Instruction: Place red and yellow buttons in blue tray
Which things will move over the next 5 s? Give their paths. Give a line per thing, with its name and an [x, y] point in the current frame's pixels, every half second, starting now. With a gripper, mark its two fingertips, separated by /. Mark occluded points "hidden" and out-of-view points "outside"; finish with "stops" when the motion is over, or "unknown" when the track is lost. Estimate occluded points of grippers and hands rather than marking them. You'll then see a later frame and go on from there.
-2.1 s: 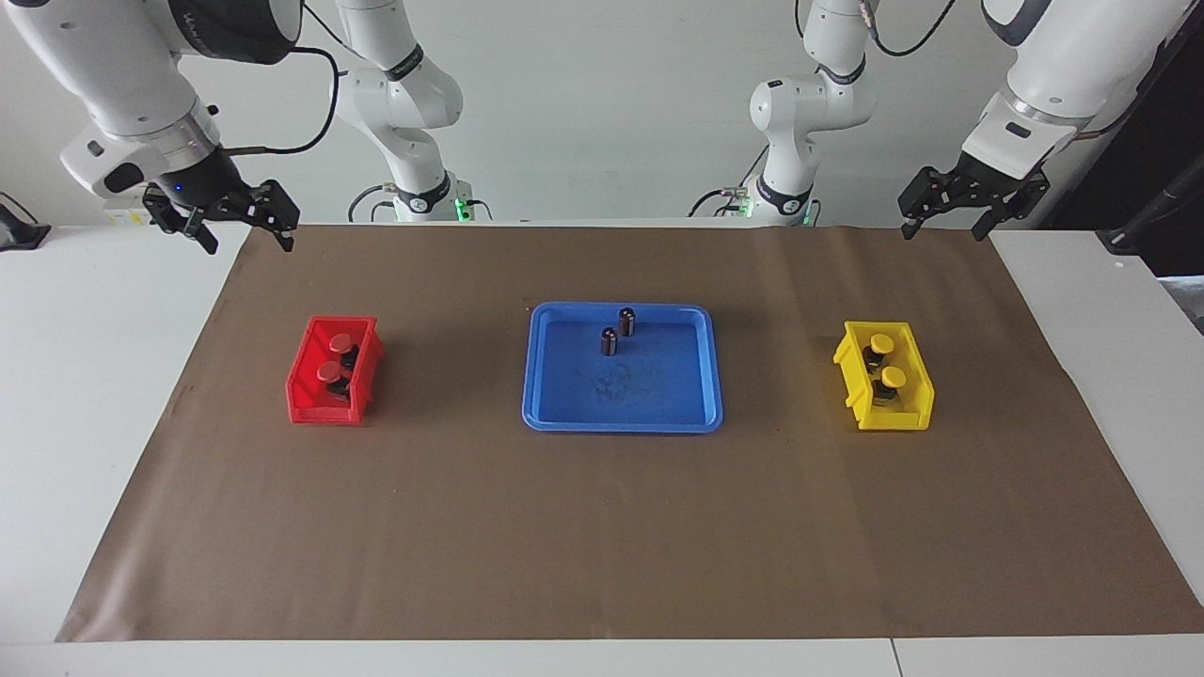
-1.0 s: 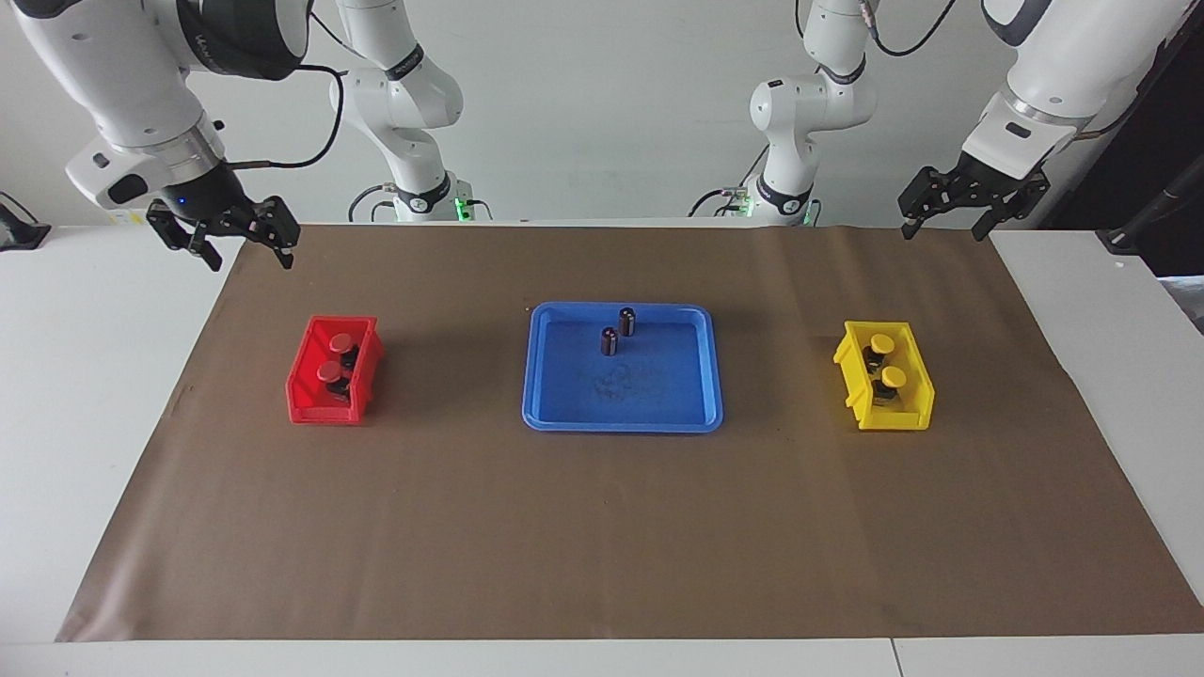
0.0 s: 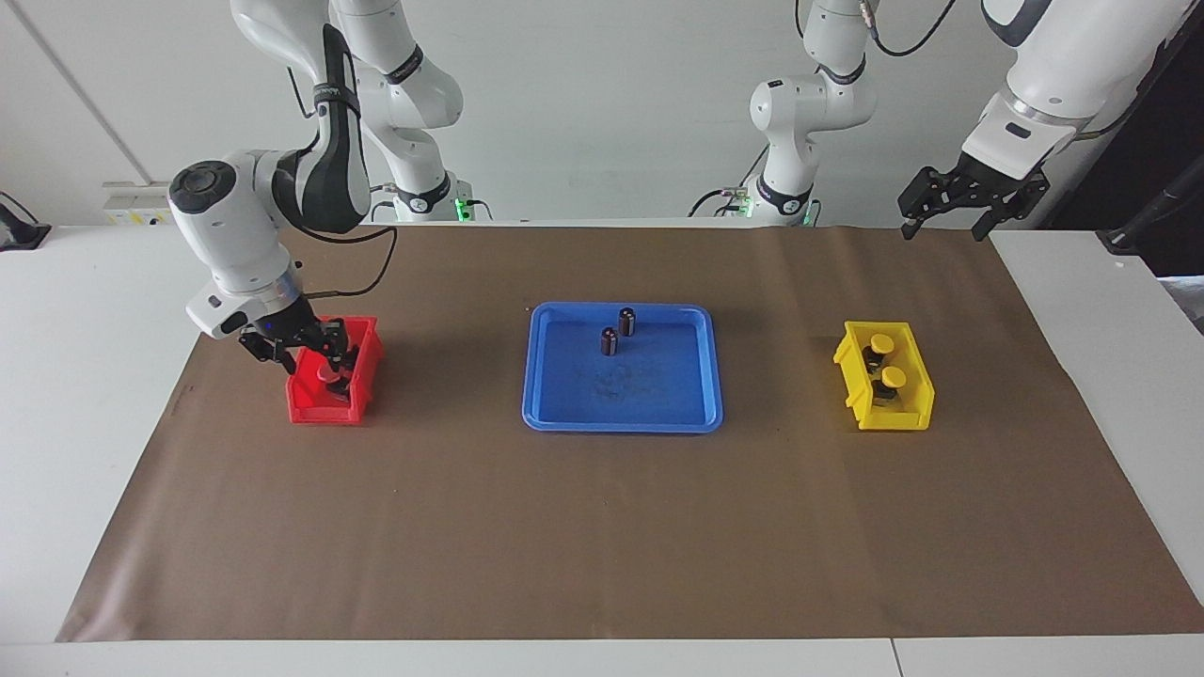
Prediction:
red push button: [333, 378] [333, 378] [333, 378] [327, 372] [383, 361] [529, 356] [595, 360] [604, 368] stops
yellow push button: [888, 384] [888, 384] [888, 384] [888, 384] [888, 384] [888, 384] [888, 384] [888, 384] [898, 375] [830, 363] [695, 364]
robot's left gripper: [912, 234]/[977, 234] [912, 234]/[977, 234] [914, 234]/[979, 235] [932, 264]/[995, 261] [908, 344]/[950, 341] [890, 377]/[928, 374] [881, 380]/[918, 377] [885, 383]/[910, 381] [902, 382]/[924, 380] [811, 357]/[834, 351] [674, 360]/[695, 352]
robot's right gripper: [294, 372]/[335, 369] [305, 377]/[344, 375] [313, 378]/[349, 376] [322, 376]/[345, 374] [292, 344]/[320, 340] [511, 354]/[537, 354] [586, 356]/[610, 356] [592, 365]/[615, 366] [548, 369]/[602, 372] [358, 334]/[419, 332] [283, 328]/[342, 324]

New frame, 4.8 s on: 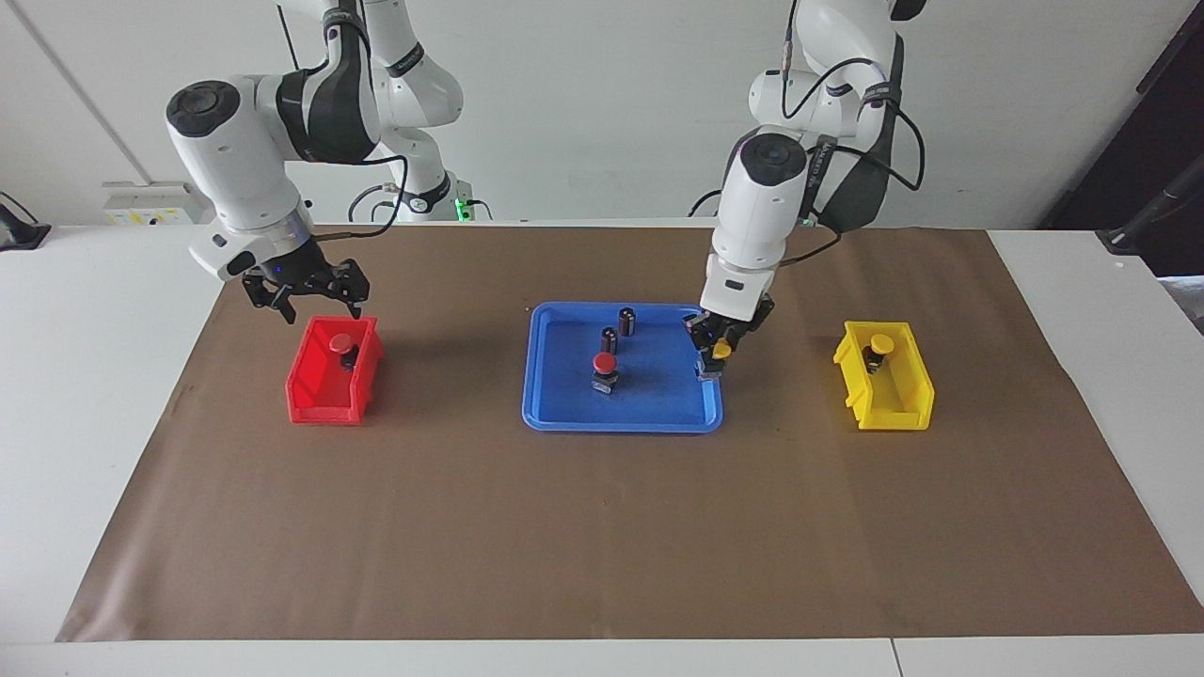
red push button: [344, 350] [344, 350] [344, 350] [344, 350] [344, 350] [344, 350] [324, 343] [407, 345] [515, 370] [553, 387] [554, 387]
yellow push button: [715, 359] [670, 370] [653, 370] stops
robot's left gripper: [711, 357]/[731, 349] [659, 368]/[679, 360] [645, 372]/[664, 363] [637, 375]/[675, 358] [724, 354]/[779, 342] [890, 284]/[955, 285] [893, 332]/[947, 332] [885, 351]/[922, 350] [875, 354]/[909, 353] [872, 353]/[905, 352] [875, 355]/[896, 353]
robot's right gripper: [295, 320]/[356, 317] [289, 338]/[344, 335] [309, 352]/[347, 348] [317, 355]/[355, 351] [319, 355]/[357, 351] [326, 354]/[358, 350] [325, 353]/[348, 349] [333, 337]/[361, 333] [534, 367]/[559, 366] [540, 390]/[563, 389] [529, 391]/[565, 390]

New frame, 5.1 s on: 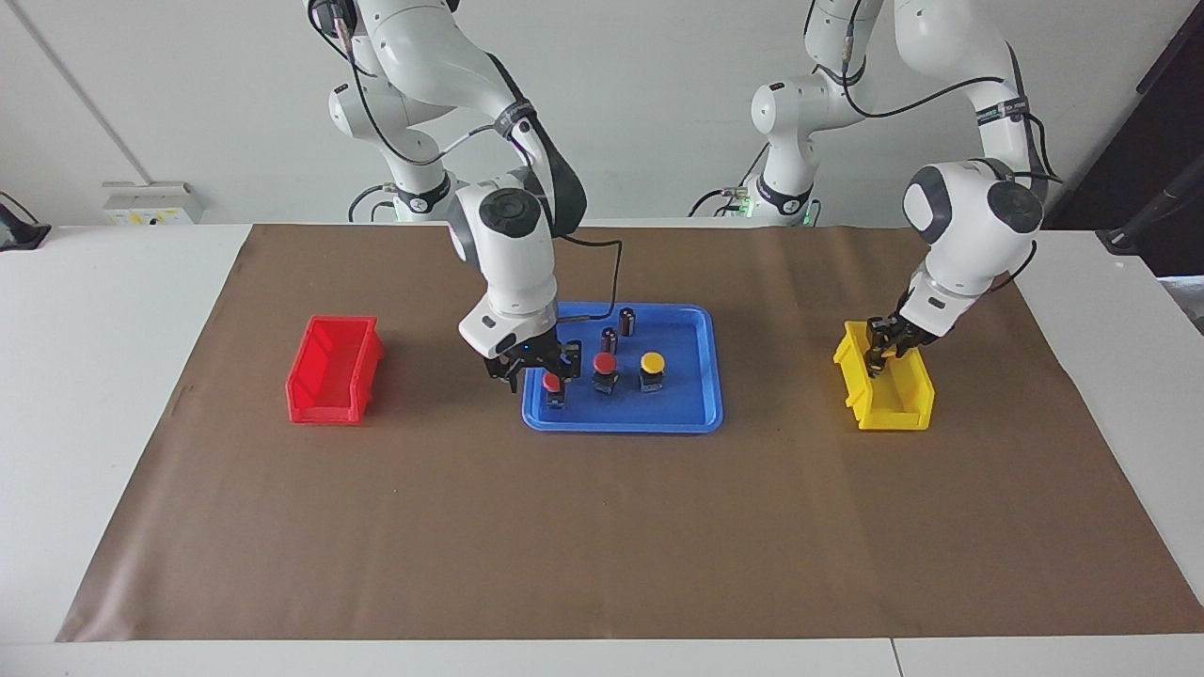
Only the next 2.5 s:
yellow push button: [879, 355] [901, 378] [743, 366] [694, 361] stops
robot's left gripper: [876, 356]/[897, 355] [906, 373]/[929, 371] [734, 366]/[756, 361] [690, 363]/[710, 358] [685, 367]/[726, 357] [779, 342]/[838, 332]
robot's right gripper: [520, 391]/[561, 391] [344, 296]/[410, 304] [197, 235]/[265, 240] [203, 232]/[272, 234] [215, 232]/[284, 234] [218, 234]/[287, 235]

